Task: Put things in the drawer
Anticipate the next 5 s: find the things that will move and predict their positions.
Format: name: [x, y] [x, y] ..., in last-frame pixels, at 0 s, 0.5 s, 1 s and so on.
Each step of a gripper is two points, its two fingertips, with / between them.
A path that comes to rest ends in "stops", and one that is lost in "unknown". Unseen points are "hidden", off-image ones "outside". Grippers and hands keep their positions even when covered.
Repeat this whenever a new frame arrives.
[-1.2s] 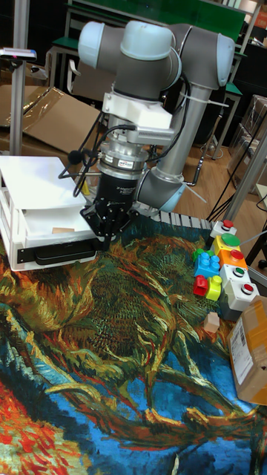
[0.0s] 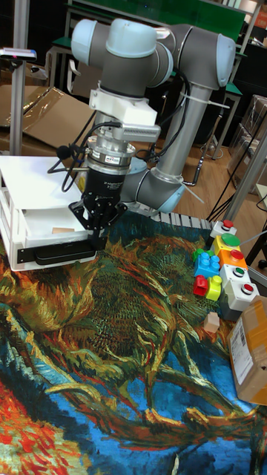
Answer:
white drawer with black handle: [55, 233] [55, 233] [53, 230] [51, 224] [48, 217] [46, 215] stops
wooden block: [63, 233] [63, 233] [62, 229] [60, 225] hidden hidden hidden hidden hidden hidden hidden
black two-finger gripper: [92, 245]/[96, 246] [89, 245]/[93, 245] [86, 240]/[90, 240] [83, 233]/[87, 233] [79, 226]/[83, 226] [81, 225]/[85, 226] [86, 228]/[90, 229] [86, 233]/[90, 233] [85, 238]/[89, 239] [84, 240]/[88, 241] [82, 233]/[86, 233]

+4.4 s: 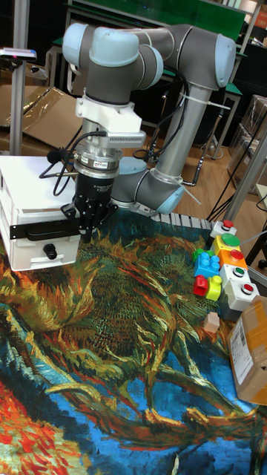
white drawer with black handle: [45, 214] [45, 214] [45, 214] [44, 211] [43, 209] [42, 208] stops
black two-finger gripper: [84, 242]/[88, 242] [82, 234]/[87, 235] [81, 227]/[85, 227] [79, 220]/[84, 221] [81, 219]/[85, 219] [83, 220]/[88, 221] [86, 222]/[90, 222] [88, 228]/[93, 229] [94, 241]/[98, 242] [113, 263]/[117, 264] [131, 285]/[135, 285]

